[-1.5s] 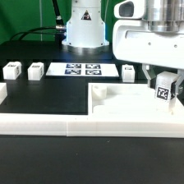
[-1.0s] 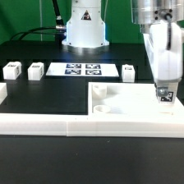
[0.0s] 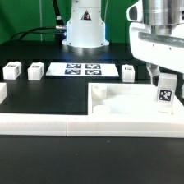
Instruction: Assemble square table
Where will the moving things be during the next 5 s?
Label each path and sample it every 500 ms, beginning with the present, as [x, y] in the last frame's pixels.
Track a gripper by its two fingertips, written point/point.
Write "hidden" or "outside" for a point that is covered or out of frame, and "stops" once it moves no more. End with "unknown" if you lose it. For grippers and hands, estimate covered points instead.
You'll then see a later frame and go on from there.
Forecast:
gripper: [160, 86]/[182, 96] [148, 88]/outside [152, 90]/[178, 92] [156, 90]/[170, 93] [162, 89]/[165, 94] [162, 87]/[166, 96] [154, 88]/[182, 96] [147, 89]/outside [150, 93]/[180, 93] [157, 92]/[173, 95] [162, 91]/[167, 96]

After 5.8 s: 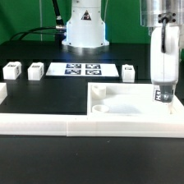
white square tabletop: [134, 101] [134, 101] [134, 101] [134, 101] [133, 101] [134, 99] [134, 98] [135, 102] stops
gripper: [169, 89]/[167, 98] [157, 90]/[175, 100] [149, 88]/[181, 95] [156, 90]/[174, 94] [160, 90]/[167, 95] [168, 90]/[167, 95] [168, 90]/[166, 95] [168, 87]/[166, 98] [168, 87]/[166, 98] [168, 87]/[166, 98] [171, 77]/[173, 86]

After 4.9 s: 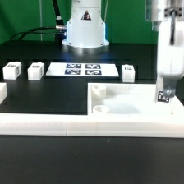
gripper: [170, 83]/[170, 94] [177, 59]/[182, 67] [162, 59]/outside [151, 62]/[182, 66] [135, 69]/[165, 68] [133, 70]/[162, 68] [128, 68]/[155, 68] [123, 69]/[148, 70] [120, 69]/[144, 72] [120, 70]/[142, 73] [125, 71]/[135, 72]

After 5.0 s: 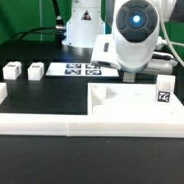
white table leg: [129, 73] [128, 70] [119, 41] [119, 41] [105, 43] [89, 44] [80, 51] [100, 53] [113, 53] [103, 58] [107, 72]
gripper: [125, 71]/[135, 72] [122, 64]/[133, 65] [113, 38]/[126, 38] [112, 38]/[126, 38] [109, 28]/[125, 28] [88, 38]/[104, 37] [62, 35]/[79, 37] [88, 45]/[105, 46] [103, 43]/[119, 43] [93, 49]/[110, 48] [96, 63]/[113, 62]

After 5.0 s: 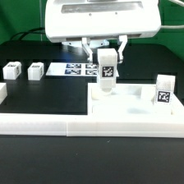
white table leg: [107, 72] [106, 82] [104, 87] [103, 92] [104, 90] [104, 90] [104, 90] [104, 90] [106, 90] stops
gripper: [96, 63]/[113, 62] [95, 73]/[112, 72] [93, 80]/[110, 79] [93, 83]/[109, 83] [85, 84]/[117, 83] [83, 84]/[119, 83] [83, 84]/[119, 83] [89, 75]/[126, 72] [91, 76]/[127, 72] [80, 74]/[113, 72] [85, 72]/[119, 72]

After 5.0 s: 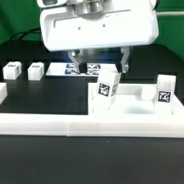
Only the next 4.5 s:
white table leg: [107, 90] [107, 90] [106, 90] [102, 89] stops
gripper: [85, 72]/[119, 72] [88, 76]/[122, 76] [88, 81]/[121, 82] [98, 81]/[111, 83] [97, 82]/[106, 85] [105, 82]/[104, 88] [105, 81]/[104, 90] [97, 82]/[116, 89] [86, 88]/[119, 90] [94, 89]/[108, 90]

